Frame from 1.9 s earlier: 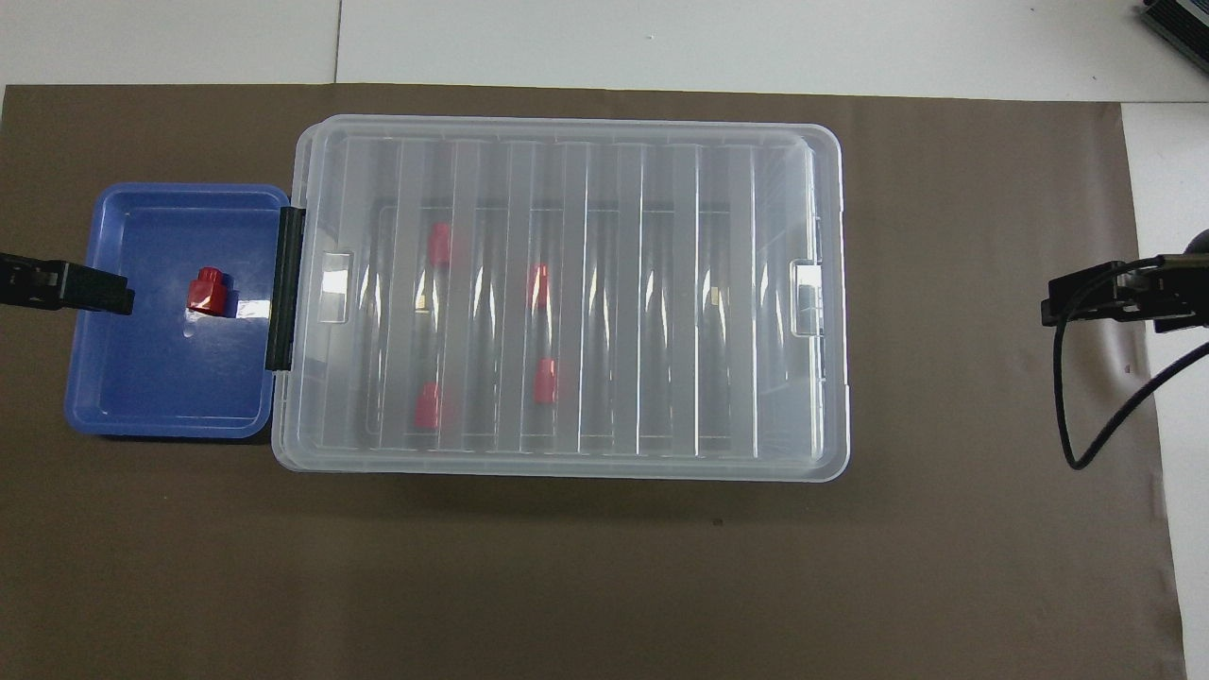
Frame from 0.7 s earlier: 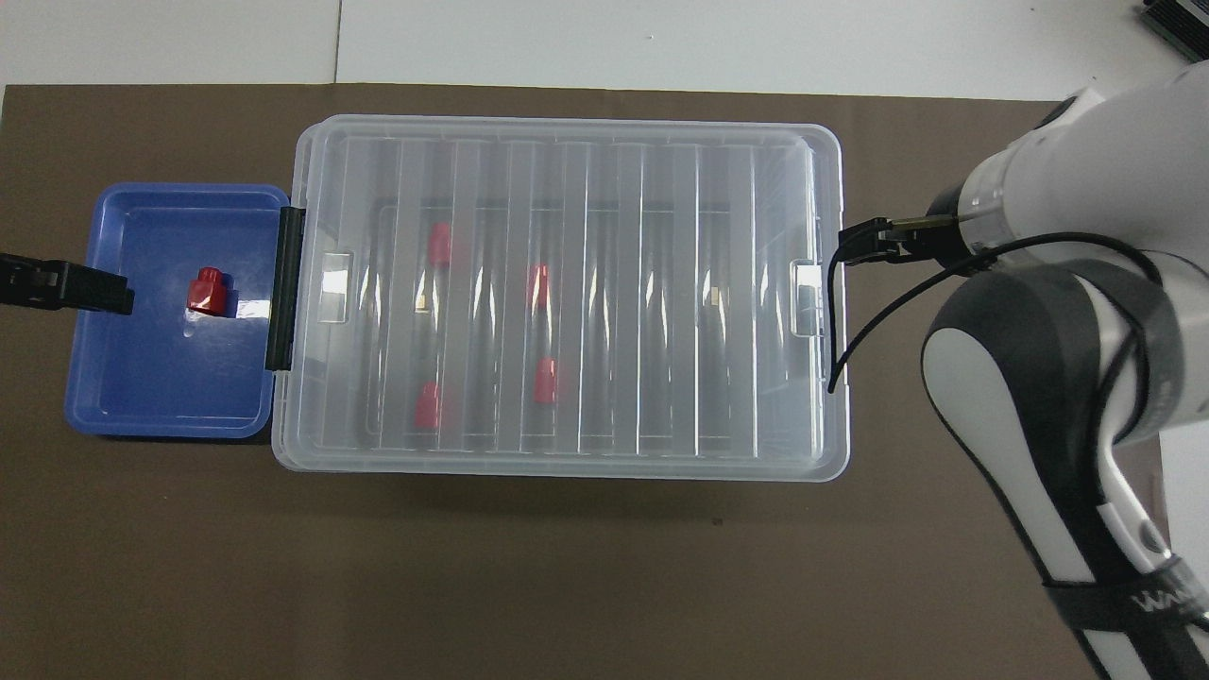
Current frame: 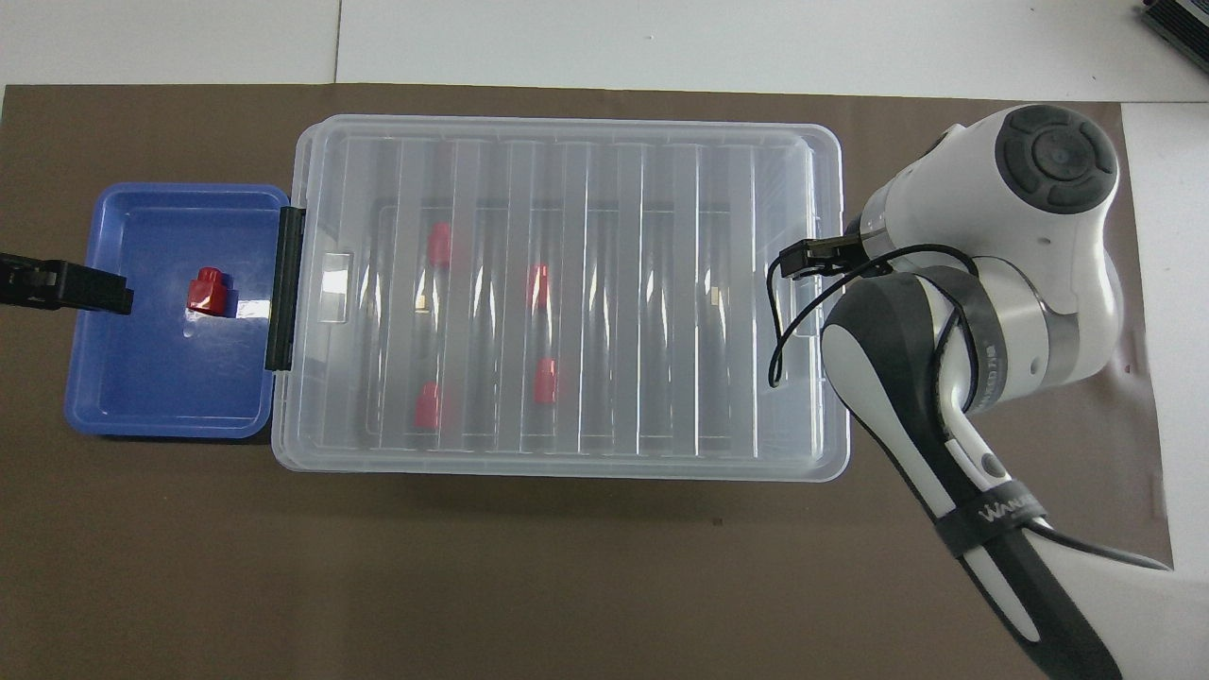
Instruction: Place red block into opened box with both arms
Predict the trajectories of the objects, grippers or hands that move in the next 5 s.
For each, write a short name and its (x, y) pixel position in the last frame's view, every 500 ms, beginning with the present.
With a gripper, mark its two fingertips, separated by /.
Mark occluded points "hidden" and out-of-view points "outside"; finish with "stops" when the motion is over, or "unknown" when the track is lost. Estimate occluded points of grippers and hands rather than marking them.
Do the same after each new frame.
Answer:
clear ribbed plastic lid: (565, 297) (586, 297) (623, 297) (660, 297) (706, 299) (732, 300) (757, 300) stops
red block: (208, 291) (208, 291) (208, 291) (208, 291) (208, 291) (208, 291) (208, 291) (208, 291) (212, 292) (223, 286) (198, 266)
robot's left gripper: (119, 302)/(12, 294) (114, 293)/(9, 293) (148, 286)/(53, 287) (186, 269)/(105, 272) (208, 296)/(134, 299) (229, 299)/(160, 302) (246, 296)/(179, 294) (236, 292)/(167, 291) (245, 287)/(180, 286) (236, 283)/(212, 282) (196, 267)/(169, 267)
robot's right gripper: (888, 265)/(810, 272) (919, 262)/(840, 271) (960, 263)/(879, 272) (1009, 260)/(926, 271) (1042, 261)/(956, 273) (1071, 260)/(983, 273) (1105, 260)/(1014, 275) (1116, 258)/(1023, 274) (1119, 257)/(1026, 274) (1127, 253)/(1032, 270) (1146, 274)/(1045, 275)

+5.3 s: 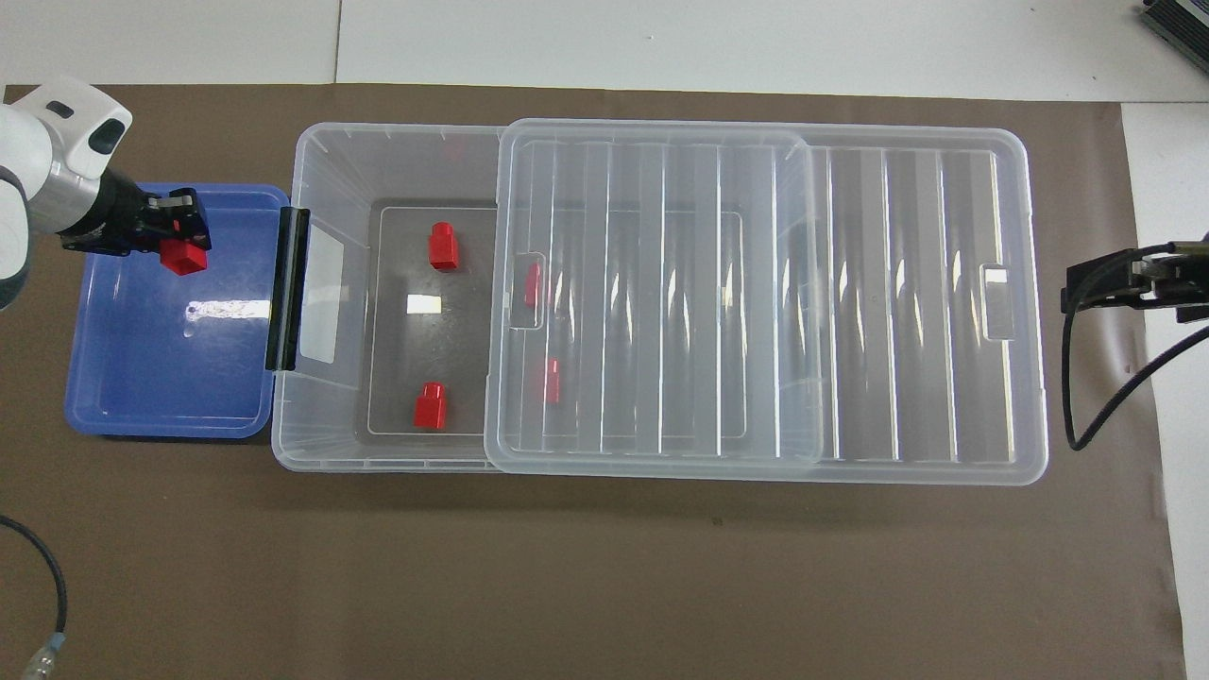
red block: (181, 253) (321, 231) (401, 257) (432, 295) (445, 324) stops
robot's left gripper: (199, 240)/(171, 247) (364, 212)/(339, 230) (410, 231)/(386, 247) (431, 280)/(407, 291) (451, 307)/(428, 317) (452, 315)/(429, 324) (464, 303)/(403, 328) (454, 296)/(391, 326) (423, 295)/(353, 331) (299, 295)/(209, 323) (100, 328)/outside
robot's right gripper: (1179, 310)/(1070, 301) (1171, 321)/(1063, 312) (1147, 322)/(1045, 311) stops

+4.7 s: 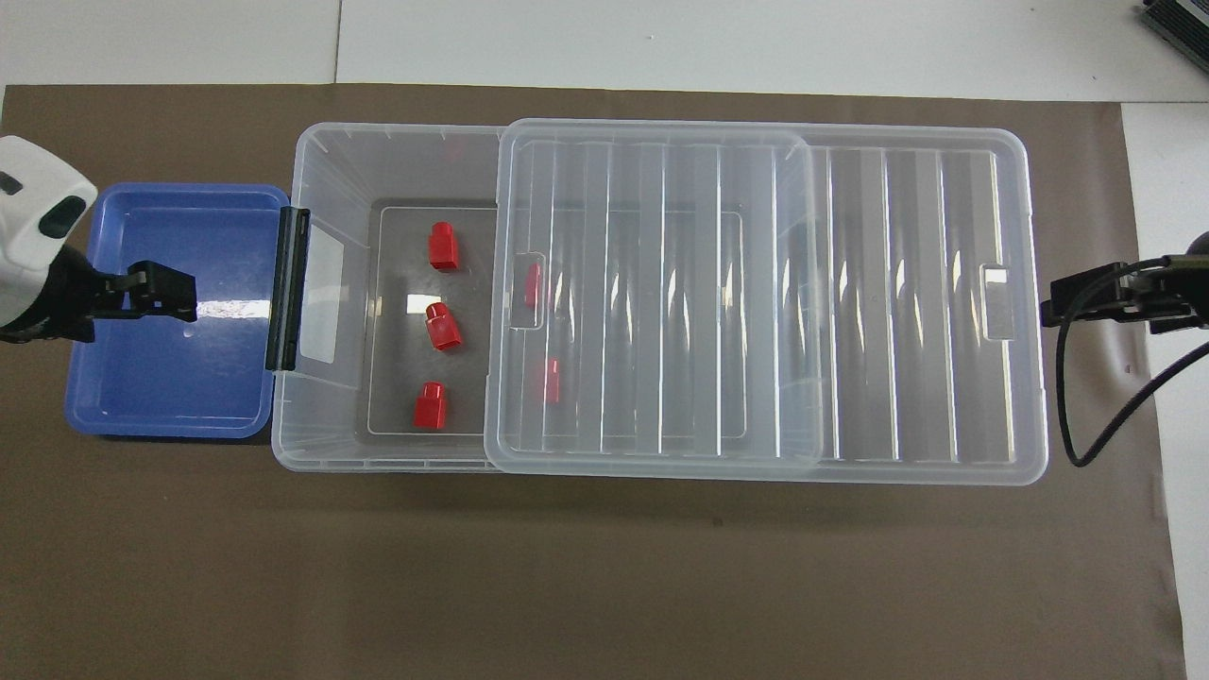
robot's left gripper: (179, 309)/(83, 329) (85, 333)/outside (100, 333)/(0, 333) (106, 317)/(6, 315) (125, 318)/(26, 312) (138, 317)/(40, 310) (165, 317)/(69, 306) stops

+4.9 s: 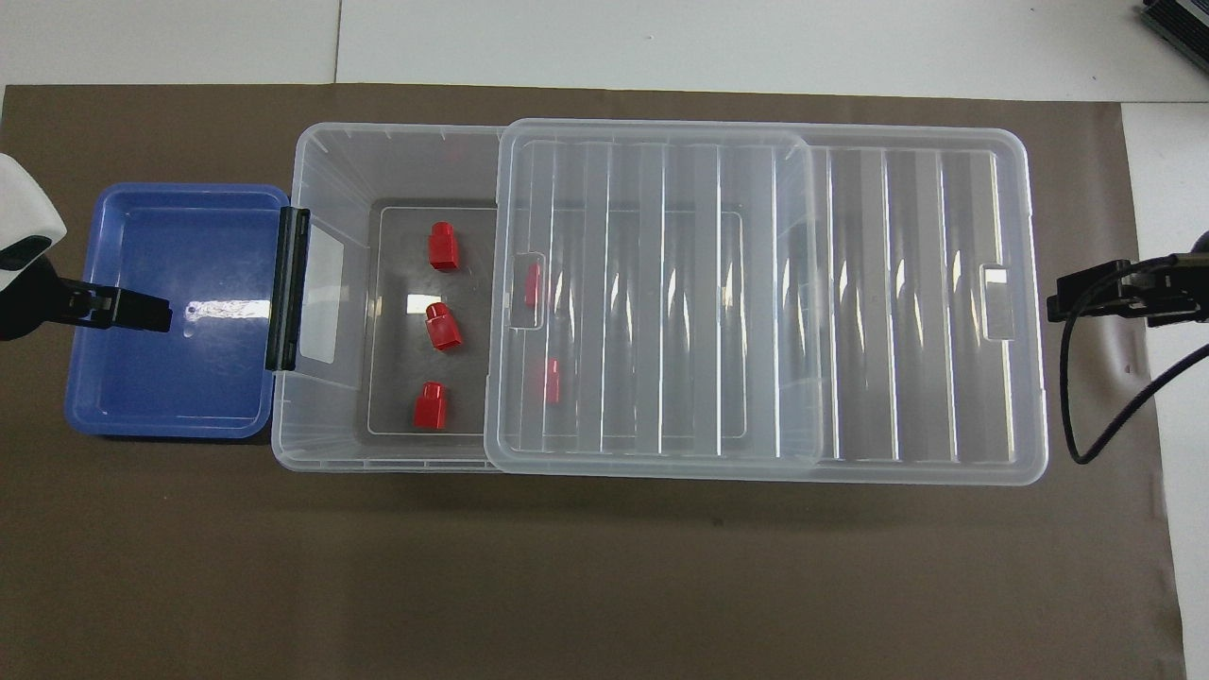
clear ribbed plastic lid: (765, 300) (765, 300) (765, 300) (757, 300) (717, 298) (673, 298) (622, 297) (598, 297) (592, 297) (583, 297) (582, 297)
robot's left gripper: (159, 317)/(62, 307) (159, 317)/(62, 307) (152, 306)/(53, 295) (146, 302)/(46, 291) (145, 302)/(44, 291) (144, 301)/(44, 291) (143, 301)/(43, 291) (123, 297)/(17, 286) (94, 306)/outside (94, 315)/outside (91, 315)/outside
robot's right gripper: (1151, 314)/(1055, 309) (1124, 264)/(1111, 266) (1097, 266)/(1097, 266) (1032, 267)/(1031, 267) (989, 261)/(988, 261) (930, 261)/(930, 261) (892, 260)/(891, 260) (874, 263)/(873, 263) (871, 263)/(870, 263) (863, 263)/(863, 263) (888, 256)/(887, 256)

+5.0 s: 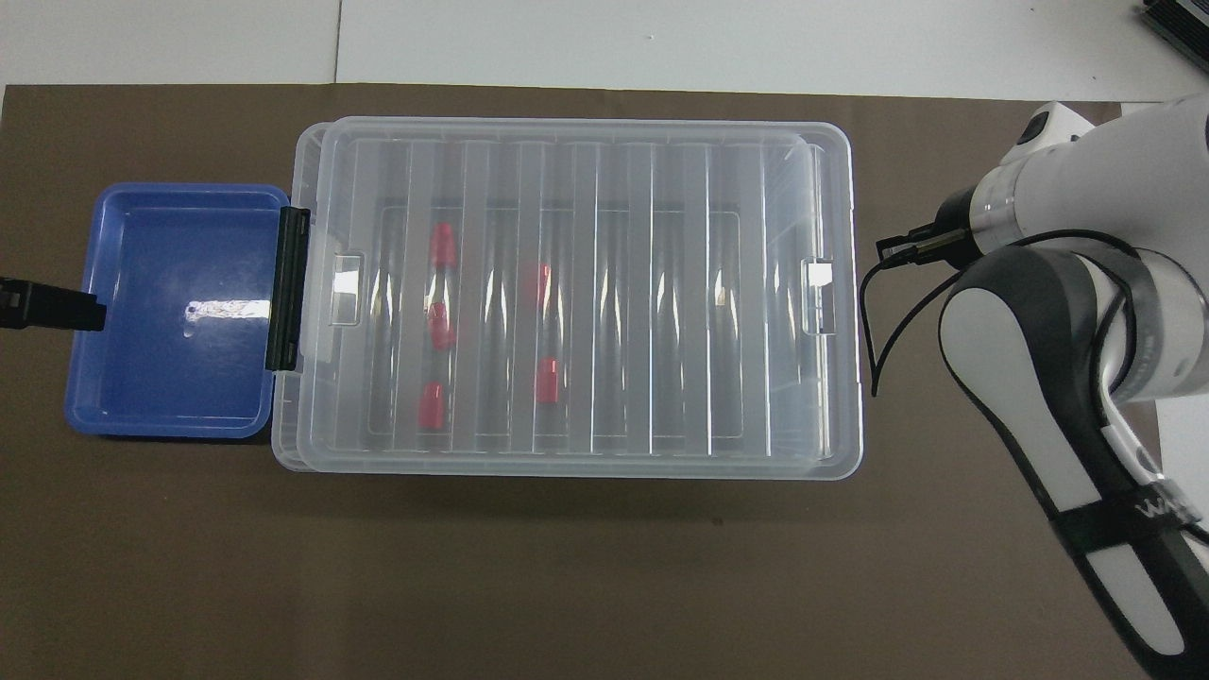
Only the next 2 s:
robot's right gripper: (890, 255)/(889, 255) (970, 249)/(953, 253) (1121, 301)/(1026, 305) (1197, 339)/(1092, 335) (1185, 333)/(1081, 333)

